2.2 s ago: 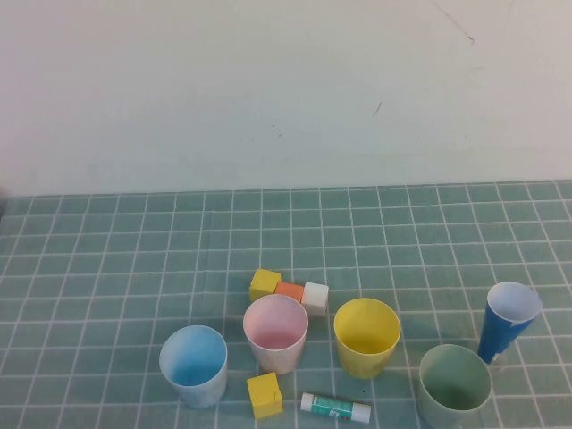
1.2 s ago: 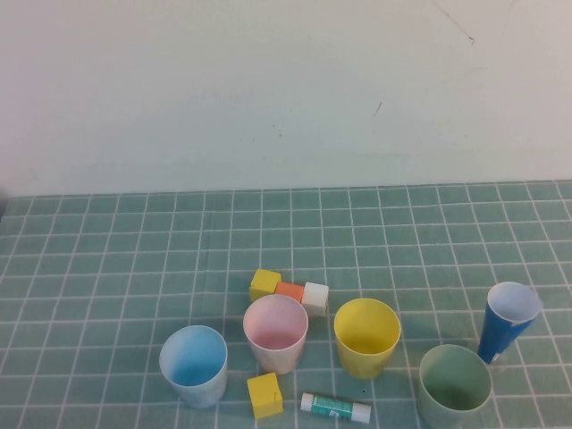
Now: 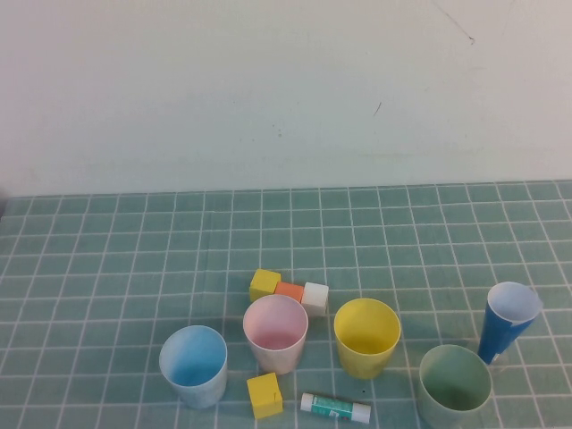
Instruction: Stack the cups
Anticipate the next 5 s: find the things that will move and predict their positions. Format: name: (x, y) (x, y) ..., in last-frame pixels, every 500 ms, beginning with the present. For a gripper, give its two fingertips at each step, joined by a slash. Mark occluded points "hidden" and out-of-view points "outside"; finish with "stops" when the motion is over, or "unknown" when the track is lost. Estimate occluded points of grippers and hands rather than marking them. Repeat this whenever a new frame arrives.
light blue cup: (194, 366) (194, 366) (194, 366) (194, 366) (194, 366) (194, 353) (202, 316) (238, 247) (273, 305) (275, 324) (275, 325)
robot's left gripper: outside outside (16, 337)/(16, 337) (134, 333)/(134, 333) (140, 322)/(173, 325) (163, 348)/(183, 349) (163, 294)/(164, 294) (210, 234)/(210, 234) (242, 279)/(243, 279) (236, 279)/(250, 283) (212, 220)/(213, 221)

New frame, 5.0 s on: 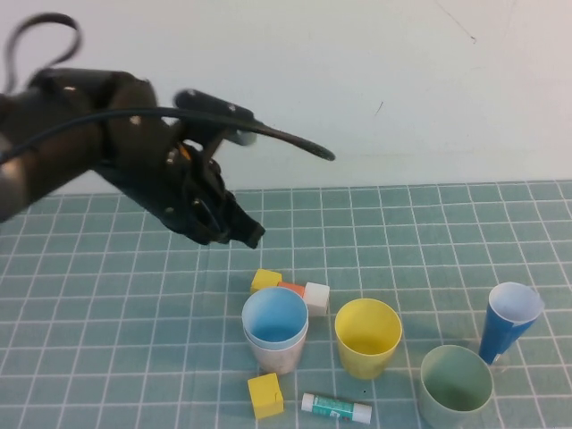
green cup: (454, 387) (454, 387) (454, 387) (454, 387) (454, 387) (438, 343) (418, 289) (389, 296) (365, 328) (373, 321) (307, 226)
yellow cup: (366, 338) (366, 338) (366, 338) (366, 338) (366, 338) (366, 338) (366, 338) (366, 338) (365, 338) (370, 332) (300, 239)
robot's left gripper: (212, 220)/(213, 221) (151, 292)/(151, 292) (125, 356)/(125, 356) (123, 374)/(123, 374) (125, 379)/(126, 379) (124, 389)/(124, 389) (124, 389)/(124, 389) (120, 388)/(120, 388) (115, 387)/(115, 387) (113, 388)/(113, 388) (112, 394)/(112, 394)
robot's right gripper: outside outside outside (550, 401)/(551, 399) (478, 393)/(507, 365) (470, 402)/(478, 396) (435, 274)/(436, 273) (407, 286)/(407, 285) (383, 293)/(396, 278) (381, 328)/(388, 321) (324, 191)/(325, 189)

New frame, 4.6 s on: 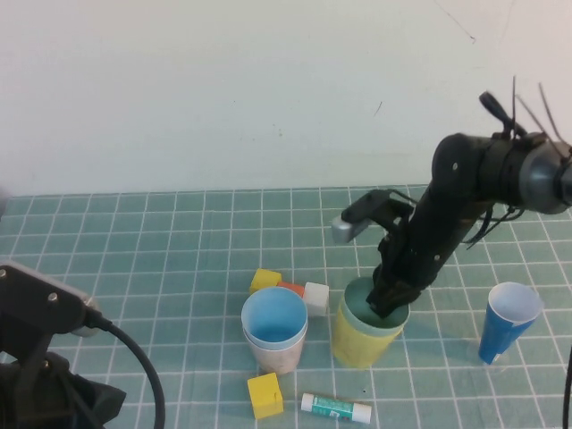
green cup: (372, 316) (291, 204) (293, 276) (266, 307) (271, 307) stops
yellow cup: (368, 327) (283, 217) (290, 287) (268, 317) (272, 317) stops
robot's left gripper: (113, 391)/(113, 391) (112, 391)/(113, 391) (111, 405)/(111, 405) (110, 427)/(110, 427) (51, 404)/(51, 404) outside outside stops
robot's right gripper: (379, 313)/(381, 311) (297, 191)/(298, 189) (298, 266)/(300, 264) (281, 281)/(291, 265) (275, 182)/(276, 181) (340, 208)/(340, 207) (526, 209)/(526, 208) (514, 261)/(514, 261) (567, 284)/(567, 283) outside outside

